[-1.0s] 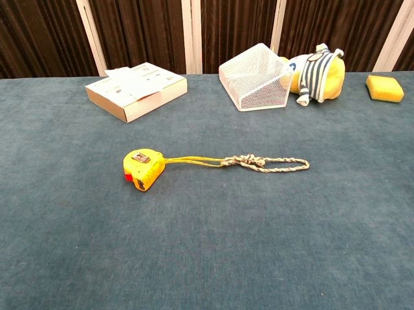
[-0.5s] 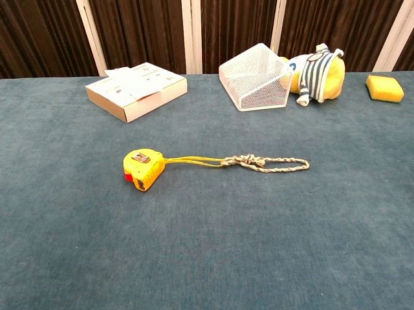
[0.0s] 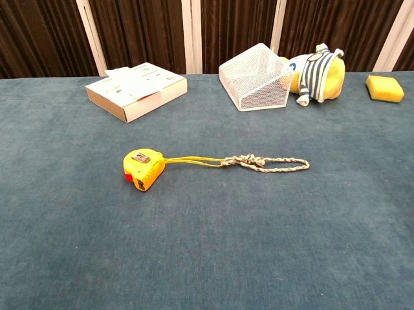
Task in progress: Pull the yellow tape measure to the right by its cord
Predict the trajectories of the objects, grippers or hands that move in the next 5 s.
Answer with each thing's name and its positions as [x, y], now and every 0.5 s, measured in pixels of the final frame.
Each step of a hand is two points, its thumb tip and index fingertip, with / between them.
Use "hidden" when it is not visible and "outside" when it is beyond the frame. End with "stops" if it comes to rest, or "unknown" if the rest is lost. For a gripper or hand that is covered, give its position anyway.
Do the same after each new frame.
yellow tape measure: [144, 169] [144, 169] [144, 169] [144, 169] [144, 169] [144, 169] [144, 169] [144, 169] [144, 169] [147, 169] [187, 168]
braided cord loop: [264, 163] [264, 163] [264, 163] [264, 163] [264, 163] [264, 163] [264, 163] [264, 163] [265, 163] [274, 151] [314, 140]
five-fingered robot hand: outside [380, 132]/[358, 94] [307, 161]/[294, 138] [302, 166]/[296, 154] [304, 169]/[302, 160] [304, 172]/[303, 164] [301, 170]/[299, 164] [302, 171]/[301, 165] [304, 171]/[304, 166] [320, 149]/[320, 144] [365, 129]/[365, 125]

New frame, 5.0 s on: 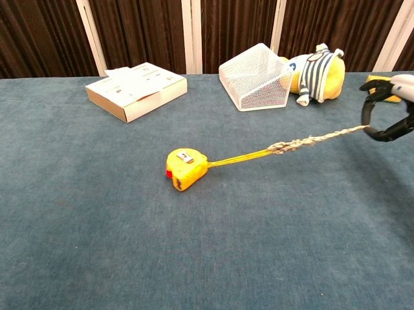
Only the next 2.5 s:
yellow tape measure: [187, 168] [265, 165] [339, 159] [394, 154] [399, 154] [399, 154]
braided cord loop: [314, 140] [376, 120] [406, 113] hidden hidden hidden

